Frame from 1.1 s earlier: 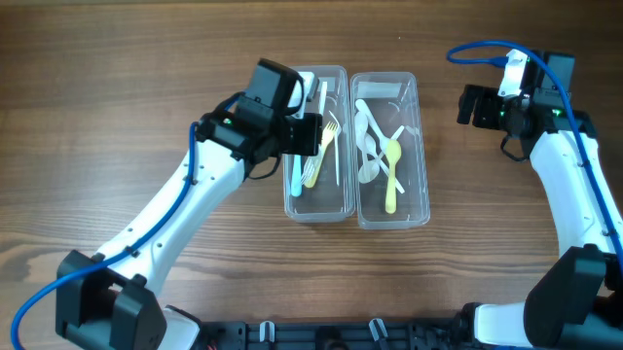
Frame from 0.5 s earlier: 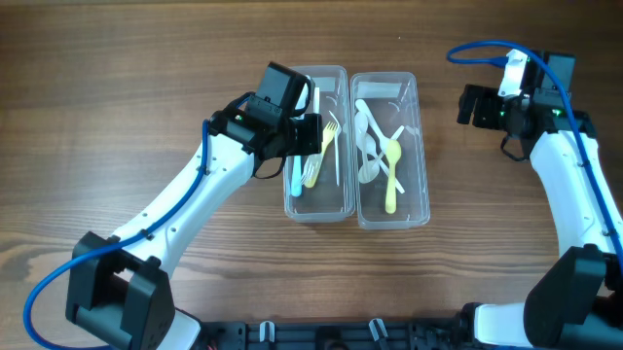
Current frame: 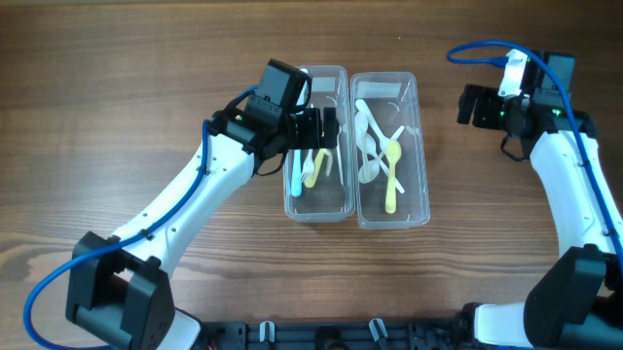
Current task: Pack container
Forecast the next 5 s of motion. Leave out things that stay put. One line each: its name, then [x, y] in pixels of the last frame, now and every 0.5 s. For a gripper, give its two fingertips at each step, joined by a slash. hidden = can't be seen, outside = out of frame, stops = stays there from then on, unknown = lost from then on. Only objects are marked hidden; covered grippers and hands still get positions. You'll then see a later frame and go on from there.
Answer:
robot's left gripper: [290, 127]/[336, 126] [195, 104]/[241, 90] [176, 110]/[222, 93] [176, 110]/[222, 93] [176, 110]/[222, 93] stops
robot's right gripper: [461, 100]/[508, 106] [461, 100]/[508, 106] [461, 100]/[508, 106] [457, 78]/[514, 76] [514, 168]/[600, 147] [455, 181]/[516, 166] [434, 181]/[486, 168] [435, 180]/[487, 172] stops

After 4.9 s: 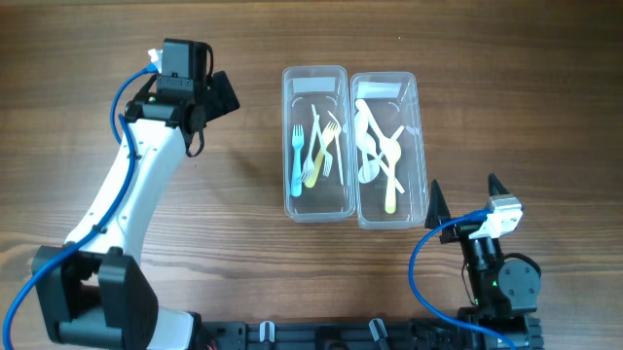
robot's left gripper: [176, 110]/[222, 92] [128, 92]/[189, 72] [65, 198]/[123, 175] [130, 198]/[175, 181] [149, 202]/[192, 186] [154, 199]/[197, 185] stops

